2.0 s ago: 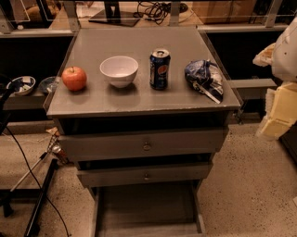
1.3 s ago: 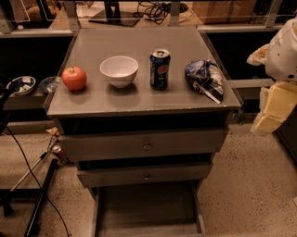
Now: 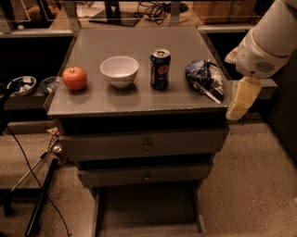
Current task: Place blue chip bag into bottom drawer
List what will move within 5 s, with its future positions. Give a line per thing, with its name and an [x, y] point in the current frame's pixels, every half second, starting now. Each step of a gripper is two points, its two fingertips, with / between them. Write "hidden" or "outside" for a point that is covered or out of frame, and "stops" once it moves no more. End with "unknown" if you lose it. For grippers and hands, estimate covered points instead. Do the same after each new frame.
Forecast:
robot gripper: [226, 60]/[231, 117] [216, 58]/[222, 109] [216, 56]/[223, 107] [218, 47]/[223, 95] [213, 46]/[218, 91] [204, 48]/[211, 92] [196, 50]/[204, 93] [194, 55]/[200, 92] [193, 67]/[196, 84] [194, 70]/[195, 79] [194, 70]/[195, 78]

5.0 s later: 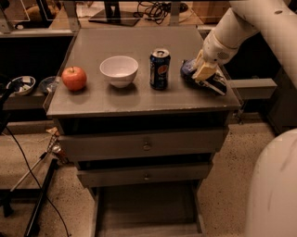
blue chip bag: [204, 76] [211, 73] [218, 70] [230, 63] [237, 64] [240, 70] [244, 76] [244, 76] [244, 83] [245, 91] [243, 101]
robot gripper: [194, 70]/[195, 78] [200, 65]/[202, 73] [207, 59]/[208, 68] [219, 49]/[220, 58] [225, 49]/[227, 58] [229, 53]/[231, 63] [233, 58]/[234, 68] [233, 58]/[235, 69] [233, 64]/[234, 74] [235, 72]/[236, 82] [231, 82]/[232, 92]

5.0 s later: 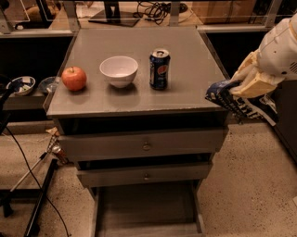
blue chip bag: [243, 101] [234, 120] [225, 138] [215, 156] [201, 176] [199, 181] [188, 193] [182, 198] [175, 203] [166, 208] [163, 210]
robot gripper: [231, 82]/[232, 92] [223, 102]/[225, 112] [214, 121]/[216, 130] [204, 139]/[206, 148] [190, 159]/[192, 168] [188, 164]/[189, 173] [177, 177]/[179, 186] [172, 183]/[173, 191] [166, 188]/[168, 196] [158, 193]/[159, 201] [155, 195]/[156, 202]

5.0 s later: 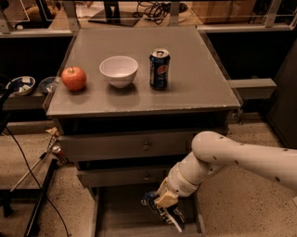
blue chip bag: [163, 210] [160, 215] [156, 219] [153, 222] [152, 224] [149, 225] [147, 227] [142, 228] [142, 226] [142, 223] [141, 221]
robot gripper: [155, 195]/[156, 202] [152, 201]/[152, 209] [148, 206]/[148, 213] [145, 210]/[146, 216] [144, 211]/[145, 217] [142, 213]/[143, 219] [141, 215]/[141, 221] [135, 217]/[136, 222] [135, 217]/[135, 222] [135, 214]/[136, 219] [134, 211]/[134, 216]

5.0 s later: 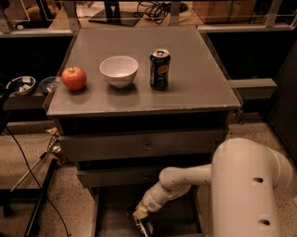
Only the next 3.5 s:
blue chip bag: [141, 221] [136, 219] [135, 220] [134, 222] [133, 223] [133, 223] [133, 224] [129, 227]
robot gripper: [134, 211]/[134, 216] [130, 209]/[131, 214] [129, 210]/[130, 215] [128, 212]/[129, 217] [126, 214]/[127, 219] [126, 214]/[127, 220] [127, 214]/[127, 221] [127, 210]/[127, 228]

